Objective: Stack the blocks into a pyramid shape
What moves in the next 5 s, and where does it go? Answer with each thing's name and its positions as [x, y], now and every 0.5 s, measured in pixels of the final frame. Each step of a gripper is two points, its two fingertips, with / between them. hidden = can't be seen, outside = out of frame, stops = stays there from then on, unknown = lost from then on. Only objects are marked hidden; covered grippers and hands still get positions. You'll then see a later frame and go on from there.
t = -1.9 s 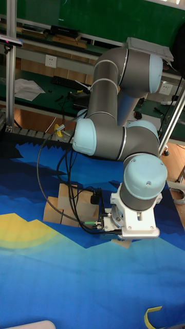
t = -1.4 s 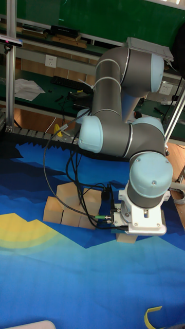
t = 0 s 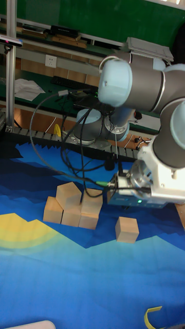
robot gripper: [123, 208]/[127, 209] [128, 224]/[133, 225] [134, 240]/[138, 241] [138, 242]/[143, 243] [142, 236]/[147, 237] [146, 230]/[151, 231] [146, 228]/[151, 230] [147, 227]/[151, 228] [147, 225]/[152, 227] [144, 207]/[148, 208] [140, 201]/[144, 202]

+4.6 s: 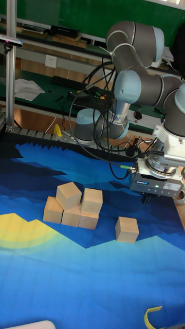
robot gripper: [143, 204]/[147, 205] [140, 200]/[144, 201] [135, 196]/[139, 197] [136, 201]/[140, 202] [140, 215]/[145, 216] [141, 220]/[146, 221] [143, 222]/[148, 223] [141, 217]/[145, 218] [135, 207]/[140, 208] [130, 197]/[134, 198] [129, 194]/[134, 195]

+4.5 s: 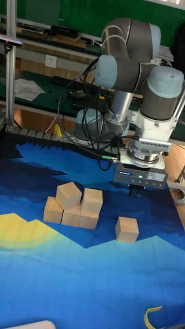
robot gripper: [130, 197]/[134, 198] [129, 194]/[134, 195] [129, 191]/[133, 192] [124, 196]/[135, 198] [120, 201]/[136, 203] [111, 203]/[144, 207] [111, 201]/[143, 206] [114, 198]/[140, 204] [116, 195]/[137, 201] [121, 201]/[135, 205] [127, 209]/[133, 210]

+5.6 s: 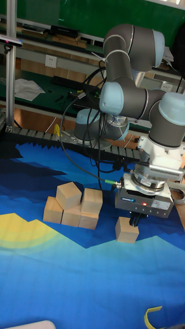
robot gripper: [131, 225]/[135, 226] [123, 227]/[142, 229] [115, 229]/[148, 233] [115, 229]/[148, 232] [117, 227]/[145, 229] [117, 226]/[144, 228] [117, 226]/[143, 230] [116, 227]/[143, 231] [115, 227]/[143, 232] stops

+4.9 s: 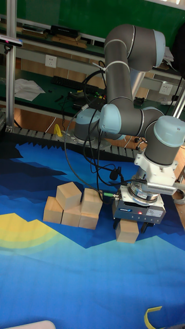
wooden cube block: [127, 230] [126, 230] [127, 224] [130, 214] [133, 205] [134, 200] [133, 197] [132, 191] [130, 186] [128, 183] [124, 182]
robot gripper: [114, 229]/[143, 233] [117, 228]/[139, 232] [119, 222]/[139, 226] [122, 213]/[141, 216] [125, 203]/[144, 205] [126, 198]/[145, 200] [125, 194]/[144, 197] [123, 189]/[142, 192] [122, 185]/[140, 187] [120, 181]/[138, 184] [116, 181]/[133, 183]

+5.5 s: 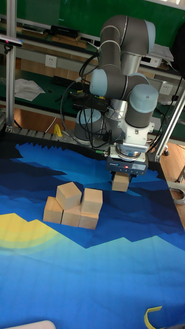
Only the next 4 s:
wooden cube block: [121, 181] [118, 184] [116, 187] [116, 188] [115, 190] [113, 196] stops
robot gripper: [112, 180]/[129, 182] [110, 183]/[127, 185] [108, 185]/[125, 188] [107, 186]/[125, 188] [107, 187]/[125, 189] [107, 188]/[126, 191] [108, 186]/[126, 189] [105, 184]/[118, 186] [93, 181]/[97, 182]

